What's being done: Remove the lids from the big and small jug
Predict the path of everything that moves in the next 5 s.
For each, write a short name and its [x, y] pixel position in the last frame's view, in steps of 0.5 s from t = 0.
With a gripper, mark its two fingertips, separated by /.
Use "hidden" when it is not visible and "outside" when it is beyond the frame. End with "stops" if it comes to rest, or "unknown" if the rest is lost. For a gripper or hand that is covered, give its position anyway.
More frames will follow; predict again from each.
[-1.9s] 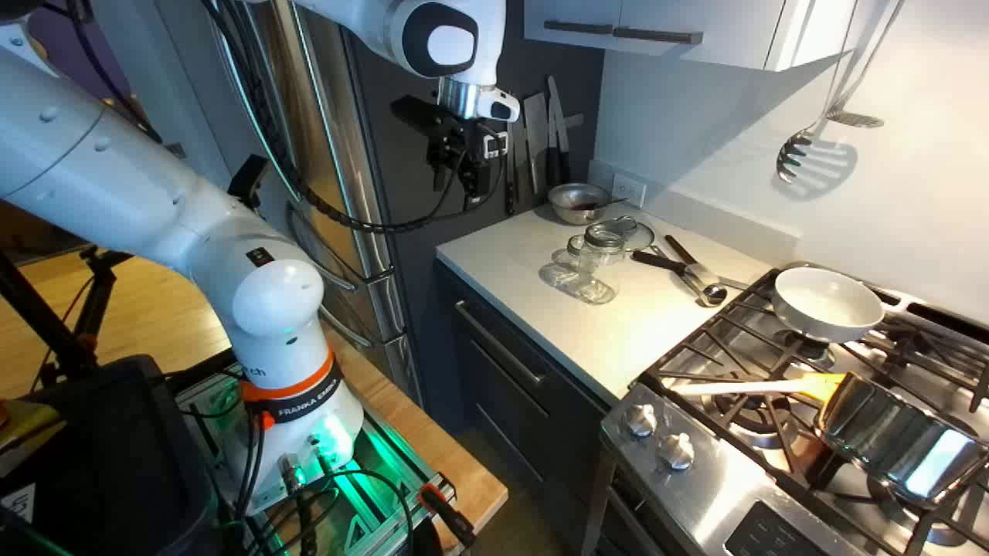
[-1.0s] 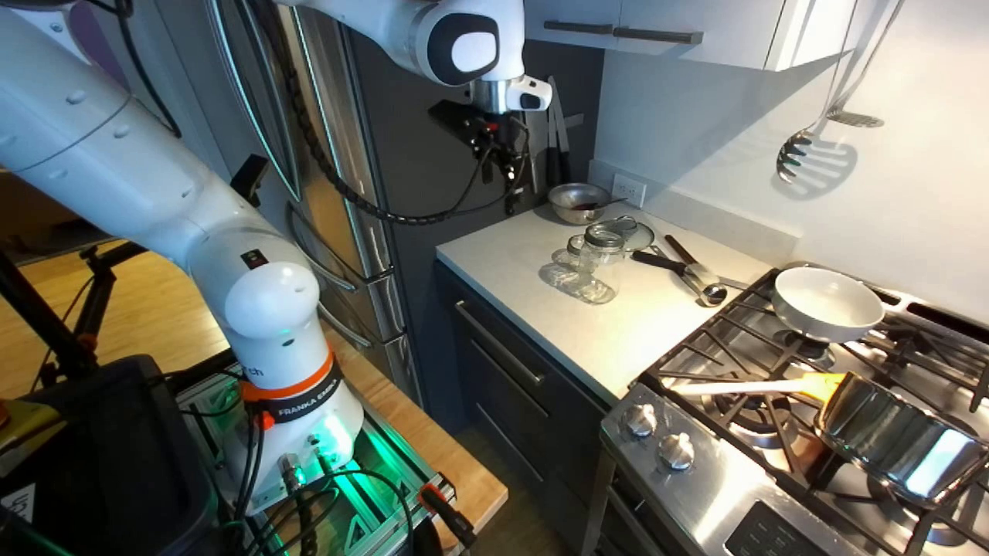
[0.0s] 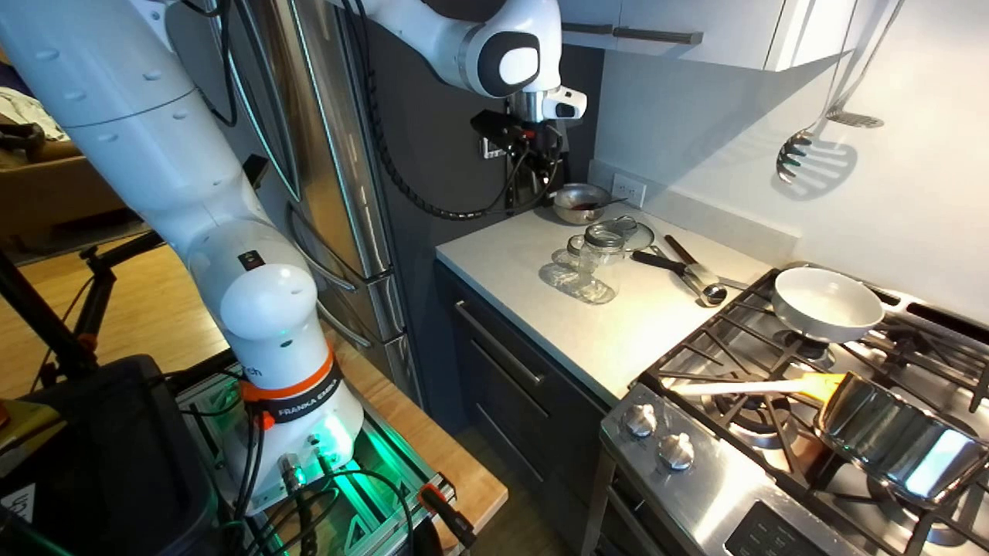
gripper: [550, 207]/[527, 190] [565, 214]/[546, 197] [578, 220]/[563, 203] [595, 231]/[581, 213] [611, 245]/[592, 225] [621, 248]/[601, 227] [628, 250]/[609, 229] [627, 249]/[616, 236] [626, 247]/[610, 231] [612, 247]/[609, 243] [611, 246]/[609, 243]

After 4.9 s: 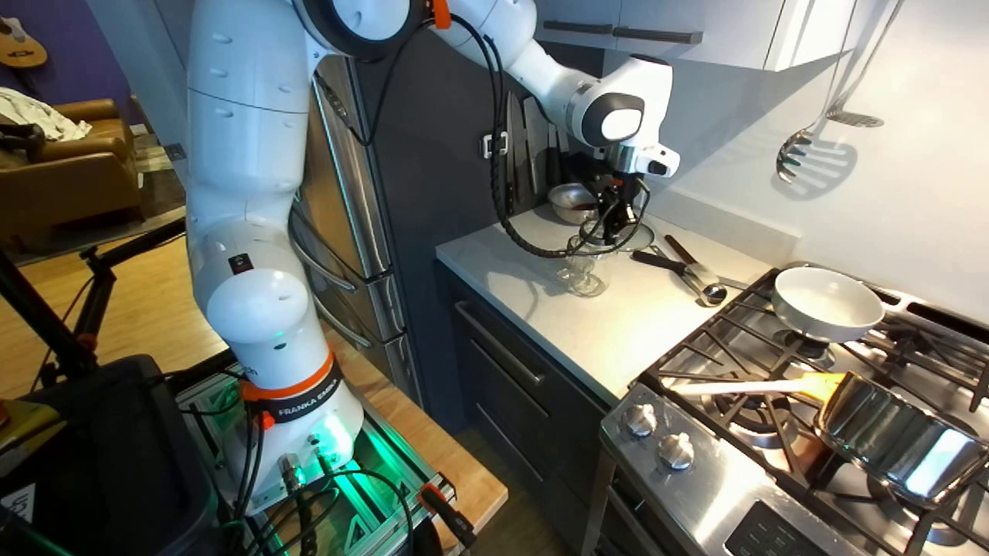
large metal ring lid: [598, 232] [598, 232] [594, 231] [589, 229] [583, 233] [575, 250] [583, 273] [591, 295] [605, 321] [613, 333] [615, 335]
gripper: [611, 246]/[609, 243] [611, 244]/[608, 241] [612, 241]/[610, 239] [610, 238]/[608, 236] [595, 246]/[593, 244] [590, 263]/[587, 261] [587, 278]/[585, 276] [601, 302]/[599, 301] [626, 339]/[623, 337] [625, 349]/[623, 347] [627, 352]/[624, 349]

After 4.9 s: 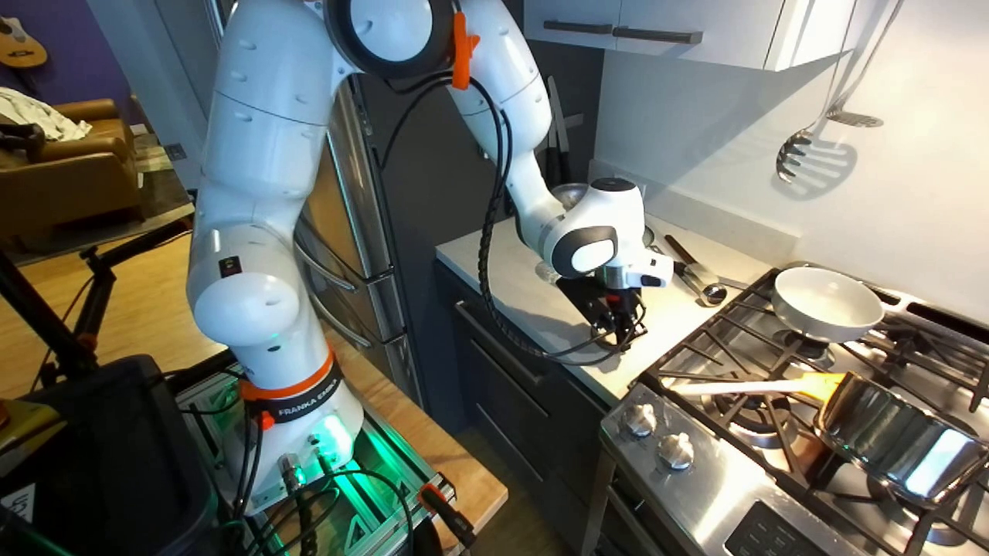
gripper: [626, 350]/[623, 347] [638, 353]/[626, 342] [652, 319]/[622, 300] [646, 246]/[615, 232] [647, 216]/[615, 205] [647, 209]/[614, 200] [627, 200]/[593, 191] [610, 211]/[576, 201] [603, 218]/[570, 208] [600, 217]/[568, 207] [594, 219]/[564, 209]

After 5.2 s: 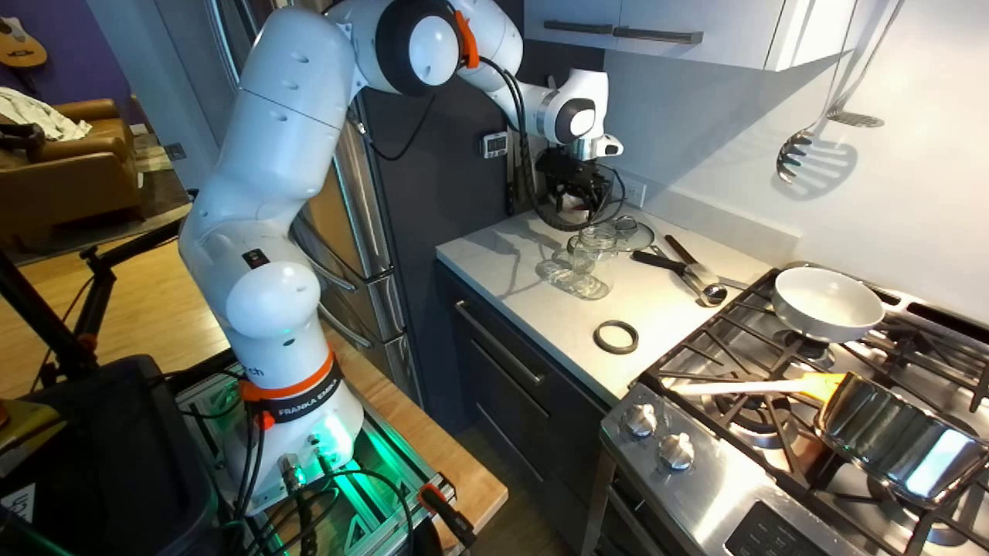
small silver ring lid: [581, 242] [581, 242] [581, 242] [581, 242] [581, 242] [579, 242] [576, 241] [570, 242] [558, 243] [550, 244] [550, 245]
gripper: [591, 224]/[561, 214] [589, 234]/[560, 224] [581, 240]/[565, 234] [581, 243]/[563, 236] [578, 243]/[566, 239] [573, 241]/[571, 240] [573, 241]/[571, 240] [576, 240]/[569, 237] [591, 230]/[565, 224] [593, 230]/[562, 223] [586, 223]/[555, 216]

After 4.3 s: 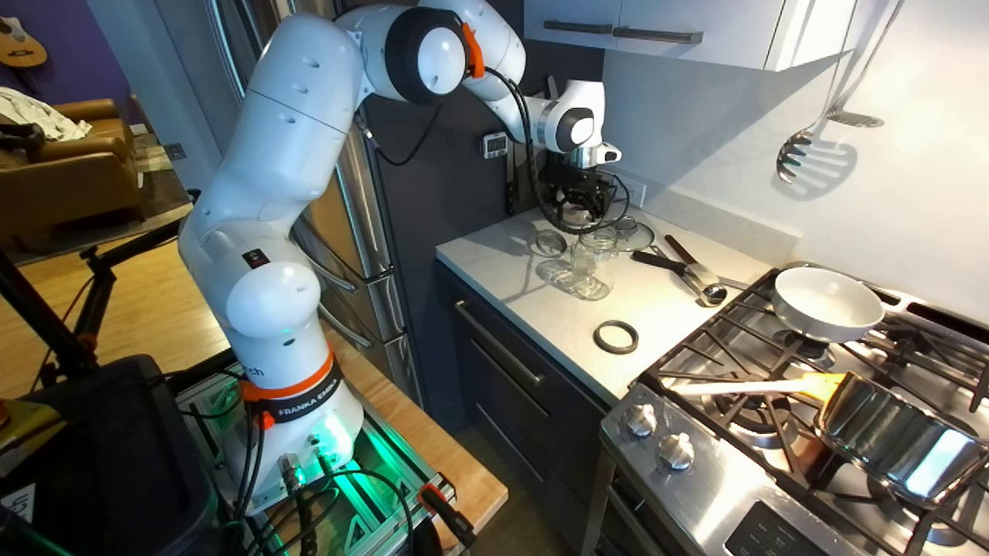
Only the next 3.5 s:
gripper: [593, 230]/[562, 223] [589, 227]/[558, 220] [578, 210]/[548, 203] [571, 177]/[541, 171] [566, 161]/[533, 158] [557, 161]/[526, 156] [553, 163]/[524, 156] unknown

